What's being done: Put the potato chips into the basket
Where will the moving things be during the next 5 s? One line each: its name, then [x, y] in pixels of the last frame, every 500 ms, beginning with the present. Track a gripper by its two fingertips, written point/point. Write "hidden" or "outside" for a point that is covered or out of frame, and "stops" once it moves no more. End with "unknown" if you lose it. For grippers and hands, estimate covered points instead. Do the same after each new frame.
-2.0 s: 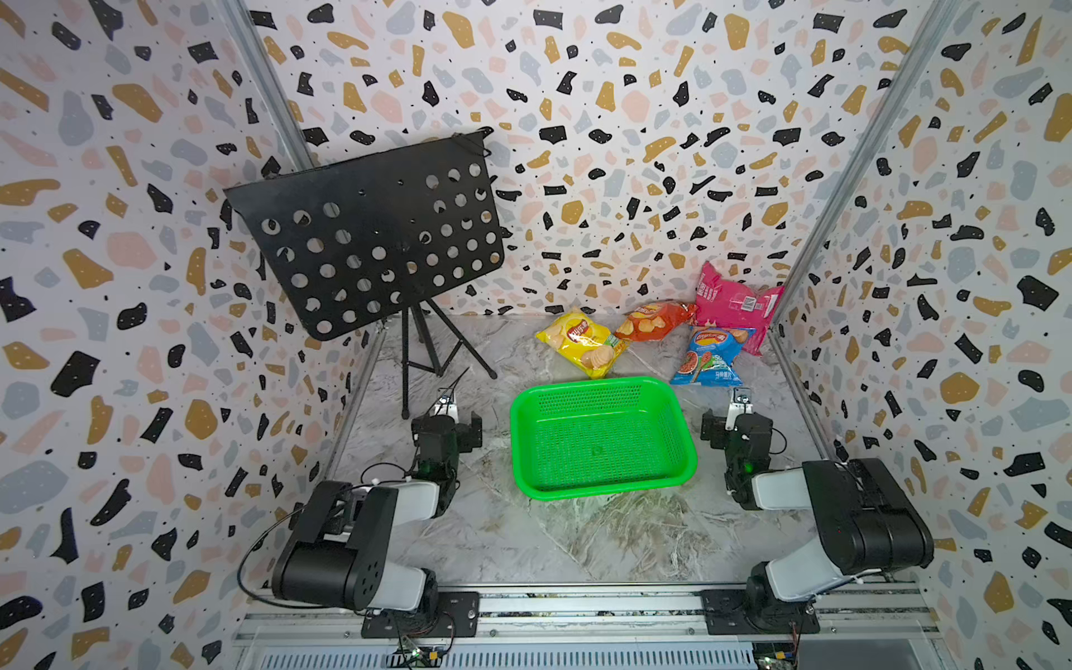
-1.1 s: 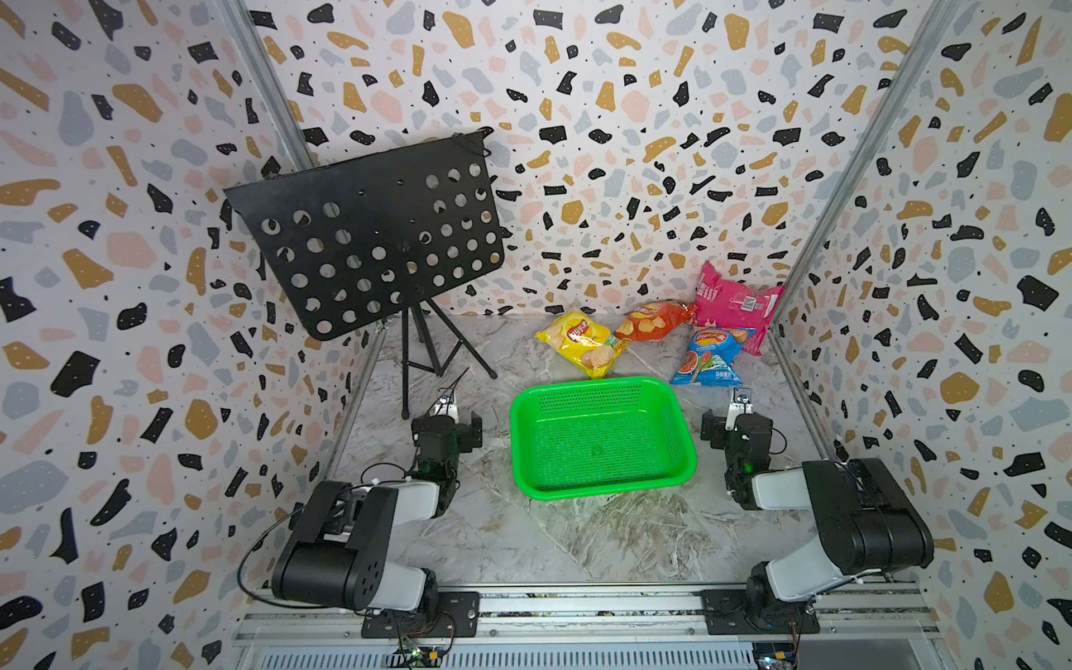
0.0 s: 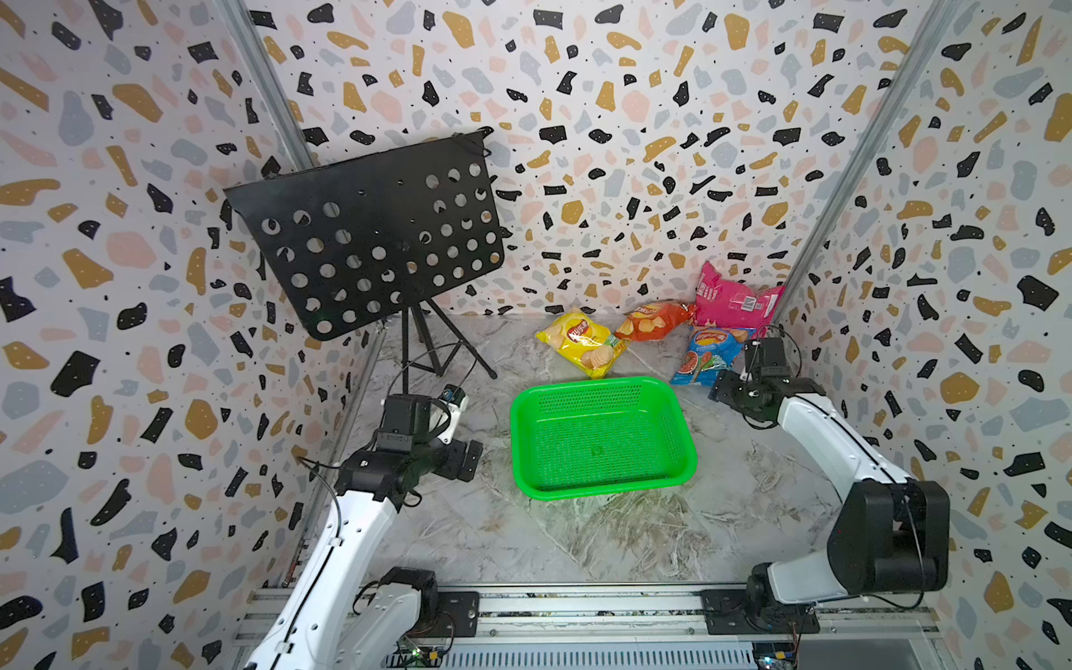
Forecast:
blue chip bag: [712, 357] [712, 357] [708, 357] [705, 357] [702, 358] [702, 358] [703, 358] [708, 360] [727, 337] [618, 407] [569, 432]
robot's right gripper: [715, 387]/[743, 402] [727, 359]/[748, 372] [719, 356]/[735, 366] [717, 352]/[734, 364] [714, 362]/[724, 370] [706, 358]/[724, 367] [704, 352]/[716, 356] [713, 353]/[714, 353] [731, 336]/[731, 336] [626, 407]/[626, 407] [576, 432]/[576, 432]

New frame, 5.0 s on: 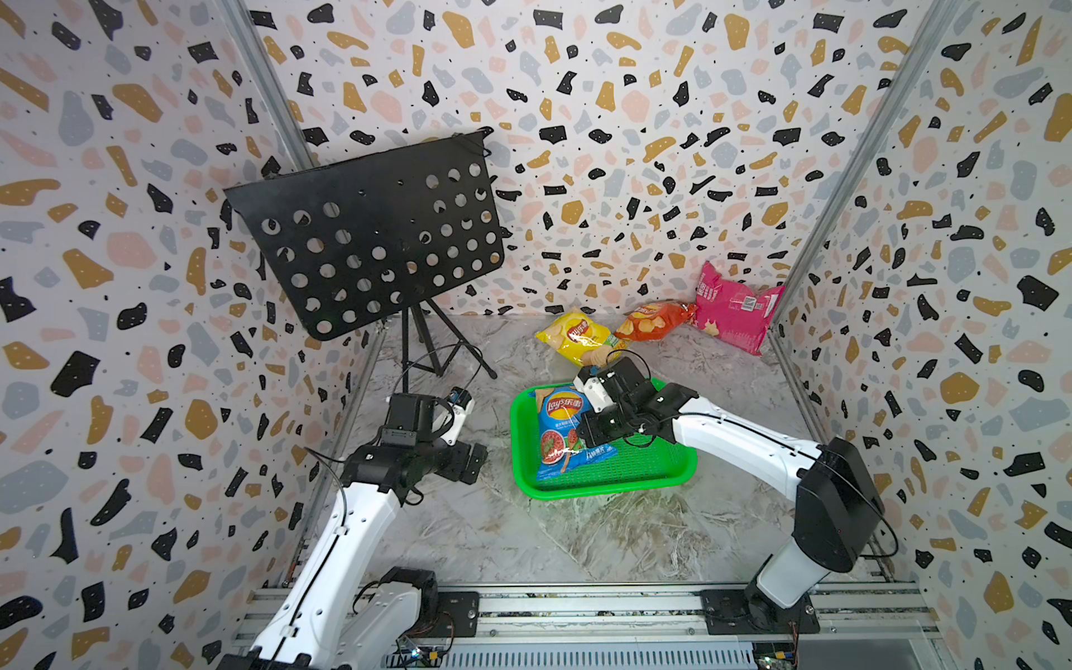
robot's right gripper: [576, 432]/[577, 432] [560, 439]/[560, 439] [559, 436]/[572, 432] [548, 424]/[561, 420] [553, 447]/[563, 443] [552, 451]/[565, 445] [570, 401]/[588, 396] [604, 339]/[627, 338] [592, 338]/[612, 335] [588, 343]/[609, 336] [588, 346]/[606, 340]

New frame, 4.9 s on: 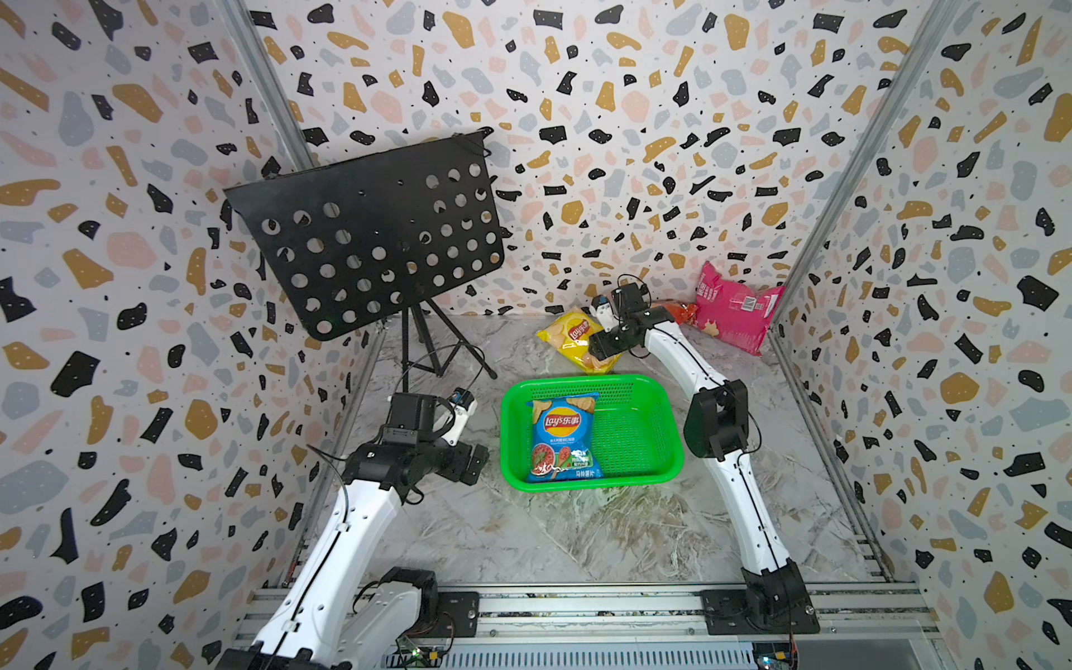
yellow chip bag: [581, 342] [583, 340] [587, 319] [613, 324] [624, 379] [629, 402] [623, 419] [623, 426] stops
robot's right gripper: [587, 345]/[607, 338] [598, 342]/[598, 342] [599, 323]/[599, 323] [619, 323]/[619, 323] [630, 388]/[630, 388] [634, 416]/[635, 416] [626, 429]/[626, 429] [624, 440]/[627, 441] [617, 419]/[634, 421] [608, 415]/[628, 413] [606, 430]/[625, 428]

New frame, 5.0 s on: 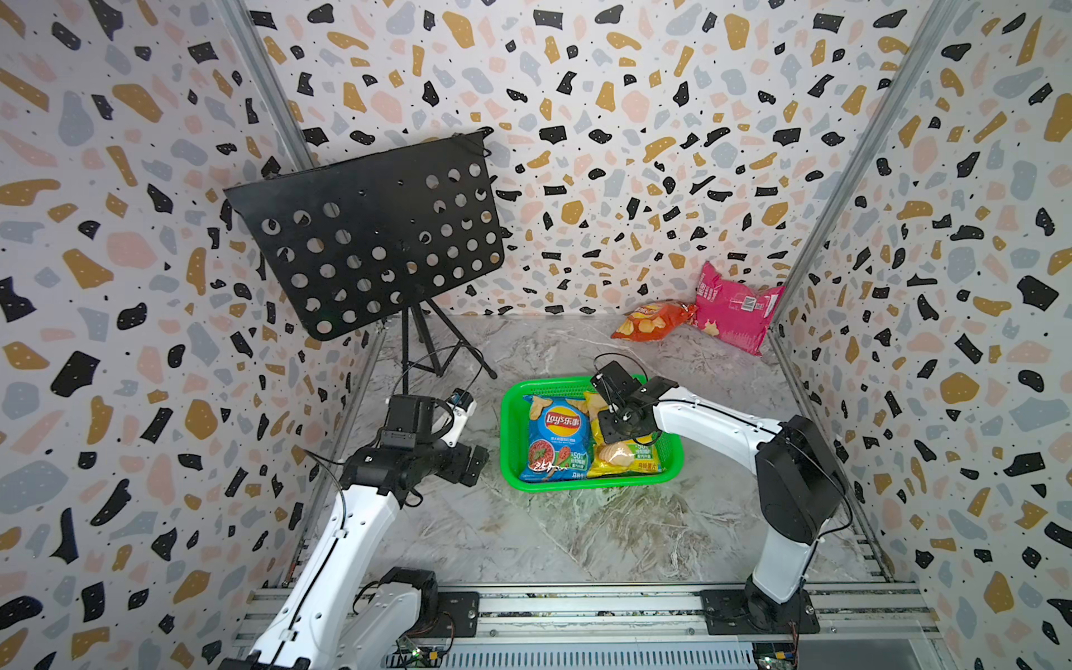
red-orange chip bag: [655, 320] [655, 320] [655, 320] [655, 320] [655, 320] [655, 320] [655, 320] [655, 320] [655, 320] [652, 325] [666, 353]
robot's right gripper: [606, 430]/[625, 427] [609, 431]/[629, 428] [582, 430]/[599, 427] [566, 445]/[583, 442] [586, 415]/[605, 410] [605, 415]/[624, 411] [608, 412]/[627, 407] [634, 348]/[657, 348] [652, 325]/[671, 333] [656, 330]/[656, 330] [673, 365]/[673, 365]

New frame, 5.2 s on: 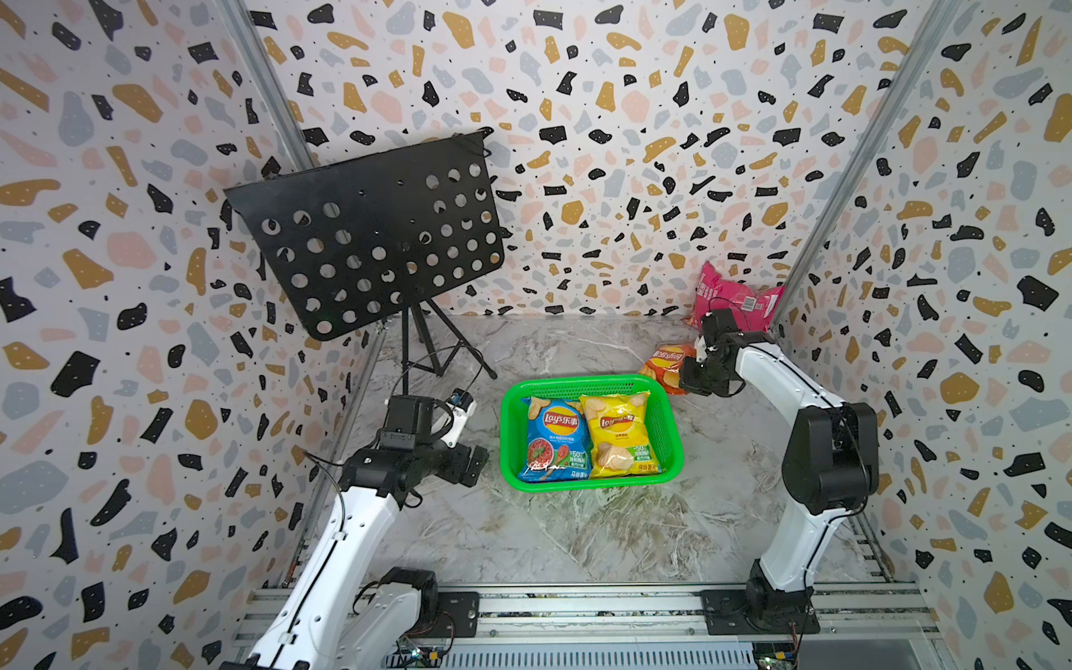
red-orange chip bag: [673, 367] [683, 380] [684, 381] [685, 382] [687, 382] [690, 380] [695, 385] [696, 385] [697, 385] [696, 376] [690, 359]
robot's right gripper: [685, 386]/[685, 386] [701, 376]/[721, 381] [688, 376]/[710, 380] [692, 375]/[707, 378] [695, 374]/[711, 379] [705, 377]/[705, 377] [700, 367]/[718, 373] [679, 361]/[699, 365] [686, 372]/[695, 373] [697, 365]/[697, 365] [701, 336]/[701, 336]

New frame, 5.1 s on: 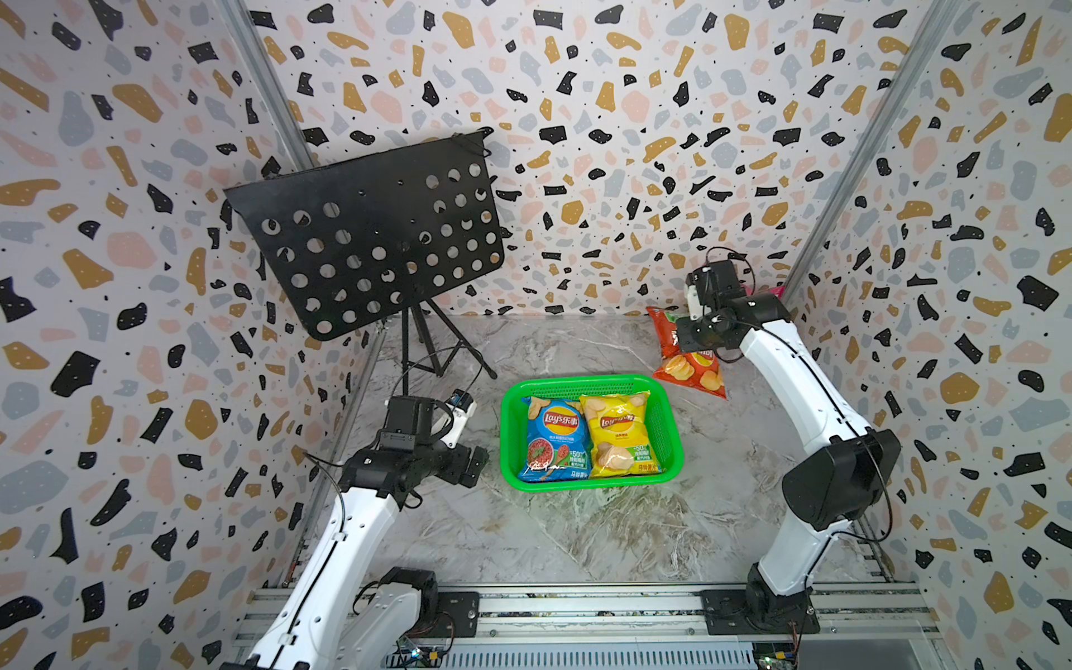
red-orange chip bag: [688, 355] [606, 407] [576, 425] [557, 436] [556, 438] [554, 441] [554, 441] [553, 444] [553, 445] [554, 442] [558, 430]
robot's left gripper: [446, 440]/[487, 458] [446, 441]/[486, 461] [448, 442]/[488, 461] [448, 443]/[488, 461] [449, 444]/[489, 461] [473, 412]/[503, 440] [529, 426]/[541, 452] [563, 423]/[570, 443] [567, 430]/[570, 439] [566, 431]/[566, 431] [554, 401]/[555, 401]
robot's right gripper: [687, 336]/[687, 336] [610, 390]/[610, 390] [585, 415]/[585, 415] [564, 431]/[563, 431] [561, 436]/[558, 426] [574, 408]/[589, 373] [640, 424]/[666, 415] [666, 435]/[691, 433] stops

